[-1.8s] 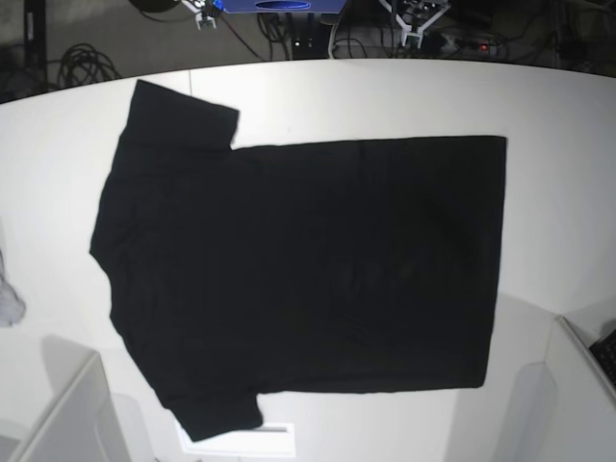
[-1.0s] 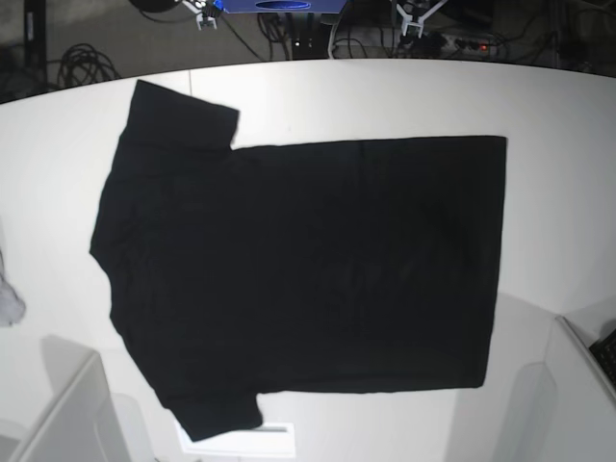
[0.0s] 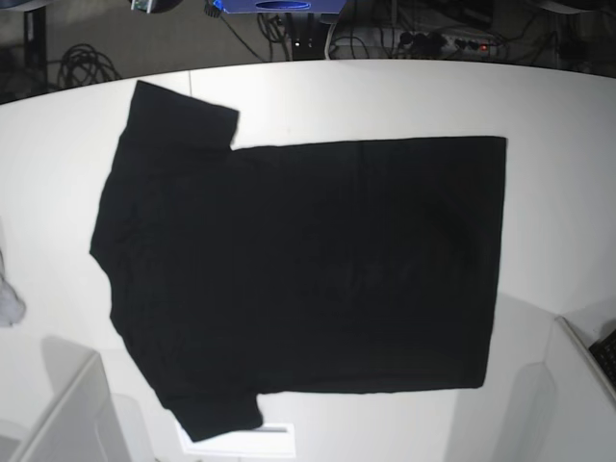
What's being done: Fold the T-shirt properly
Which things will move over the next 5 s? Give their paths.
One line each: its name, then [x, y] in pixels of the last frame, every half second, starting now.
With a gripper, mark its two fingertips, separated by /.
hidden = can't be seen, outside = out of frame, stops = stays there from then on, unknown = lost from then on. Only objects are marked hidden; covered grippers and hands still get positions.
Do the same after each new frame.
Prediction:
robot's left gripper: outside [486, 17]/[486, 17] [503, 49]/[491, 48] [553, 94]/[523, 98] [543, 117]/[520, 122] [550, 120]/[524, 125] [531, 130]/[506, 135] [519, 144]/[497, 153] [513, 155]/[492, 165] [496, 161]/[491, 164] [486, 156]/[485, 157]
robot's right gripper: outside [147, 26]/[147, 26] [119, 98]/[99, 85] [99, 148]/[81, 126] [125, 148]/[110, 126] [150, 144]/[136, 128] [142, 132]/[142, 132] stops

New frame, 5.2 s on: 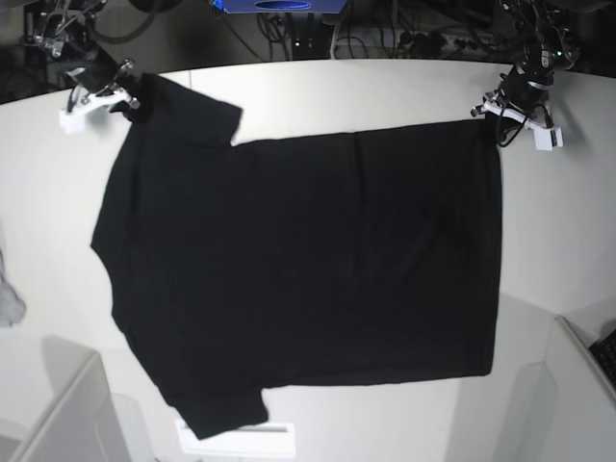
black T-shirt: [295, 254] [304, 224] [306, 221] [306, 226] [308, 235] [309, 248] [308, 262] [306, 267] stops
robot's left gripper: [487, 144]/[486, 145] [513, 127]/[512, 128] [515, 116]/[514, 116] [518, 142]/[517, 142] [525, 159]/[524, 159] [518, 171]/[517, 171] [523, 191]/[522, 191] [522, 197]/[521, 198] [516, 219]/[515, 219] [515, 222]/[514, 223] [525, 218]/[508, 228]
robot's right gripper: [139, 120]/[138, 119] [138, 94]/[137, 93] [140, 102]/[139, 101] [148, 145]/[147, 145] [146, 179]/[145, 179] [149, 206]/[148, 206] [147, 238]/[147, 237] [146, 256]/[146, 255] [146, 276]/[146, 276] [149, 280]/[148, 280] [152, 277]/[142, 263]

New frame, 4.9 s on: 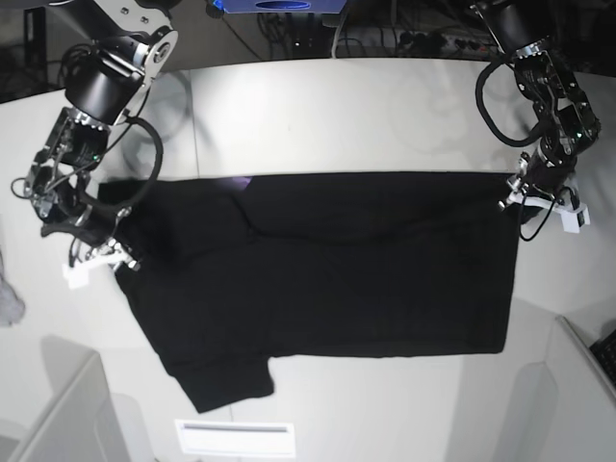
black T-shirt: [304, 269] [304, 269] [304, 269] [304, 269] [304, 269] [304, 269] [310, 242] [316, 214] [320, 192] [321, 184] [321, 180]
robot's left gripper: [520, 220]/[512, 225] [570, 211]/[543, 229] [545, 163]/[520, 180] [534, 174]/[512, 193] [516, 199]/[495, 216] [505, 204]/[503, 205] [513, 180]/[511, 181] [524, 154]/[522, 155] [528, 125]/[525, 126] [527, 114]/[525, 115] [527, 111]/[525, 112]
robot's right gripper: [151, 277]/[144, 266] [111, 259]/[101, 242] [130, 194]/[121, 167] [120, 204]/[113, 176] [117, 216]/[111, 188] [116, 202]/[114, 191] [103, 178]/[103, 177] [113, 137]/[112, 136] [120, 115]/[119, 114] [117, 106]/[117, 105] [117, 107]/[116, 104]

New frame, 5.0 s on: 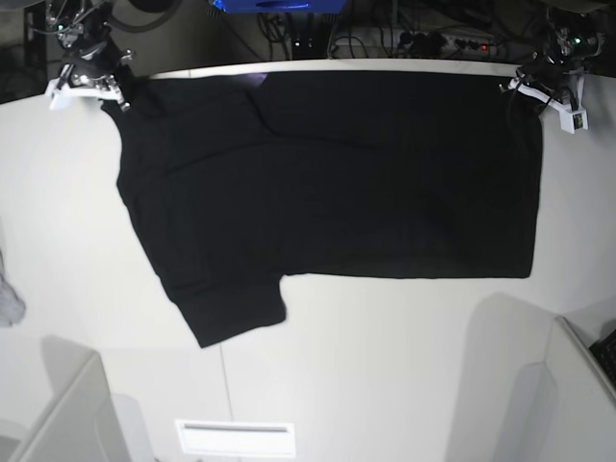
robot's left gripper: [527, 111]/[525, 112] [577, 92]/[551, 105] outside/[610, 119] outside outside outside outside outside/[594, 216] [583, 264]/[552, 274] [550, 278]/[520, 288] [537, 276]/[505, 283]
robot's right gripper: [117, 107]/[116, 104] [101, 102]/[93, 79] [97, 170]/[82, 150] [127, 260]/[109, 244] [160, 314]/[138, 298] [186, 315]/[157, 306] [187, 309]/[173, 305] [182, 305]/[181, 304] stops

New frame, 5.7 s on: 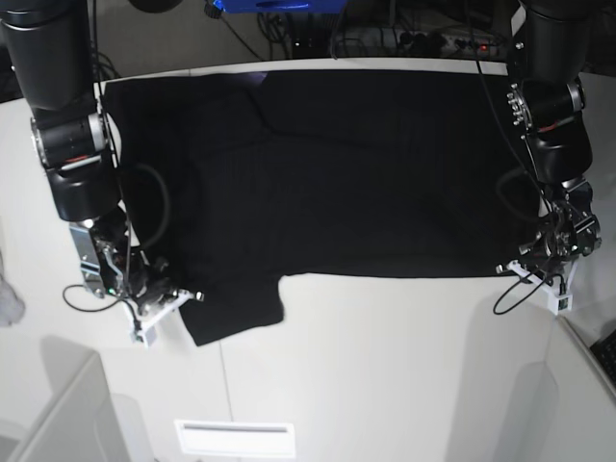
black T-shirt: [321, 180] [321, 179] [321, 177] [321, 168] [320, 157] [319, 147] [319, 141] [320, 136] [324, 133] stops
robot's left gripper: [521, 279]/[520, 279] [528, 281]/[527, 282] [537, 270]/[535, 270] [537, 252]/[535, 252] [540, 216]/[539, 216] [542, 195]/[541, 195] [549, 180]/[547, 180] [560, 174]/[558, 174] [558, 166]/[557, 165] [554, 150]/[552, 150] [555, 150]/[553, 150]
robot's right gripper: [180, 304]/[179, 304] [179, 311]/[177, 311] [174, 305]/[173, 304] [172, 285]/[171, 285] [155, 269]/[154, 269] [140, 242]/[139, 242] [140, 218]/[139, 218] [143, 194]/[142, 193] [140, 173]/[138, 172] [135, 162]/[134, 162] [136, 150]/[130, 148]

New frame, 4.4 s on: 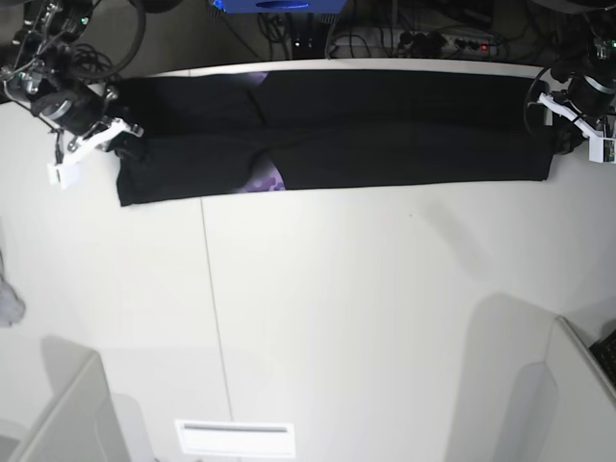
black T-shirt: [324, 132] [324, 132] [324, 132] [324, 132] [328, 155] [329, 199] stops
robot's left gripper: [555, 153]/[554, 153] [554, 150]/[552, 150] [580, 151]/[542, 149] [532, 154]/[531, 154] [517, 154]/[516, 154] [522, 206]/[521, 206] [561, 211]/[561, 211] [585, 164]/[548, 177] [554, 173]/[518, 184] [525, 187]/[510, 192] [535, 189]/[532, 190]
robot's right gripper: [135, 163]/[134, 163] [134, 152]/[133, 151] [140, 147]/[122, 140] [158, 176]/[158, 175] [154, 183]/[153, 183] [154, 225]/[153, 224] [164, 224]/[163, 224] [175, 206]/[174, 206] [176, 199]/[175, 199] [176, 196]/[176, 196] [177, 189]/[176, 189]

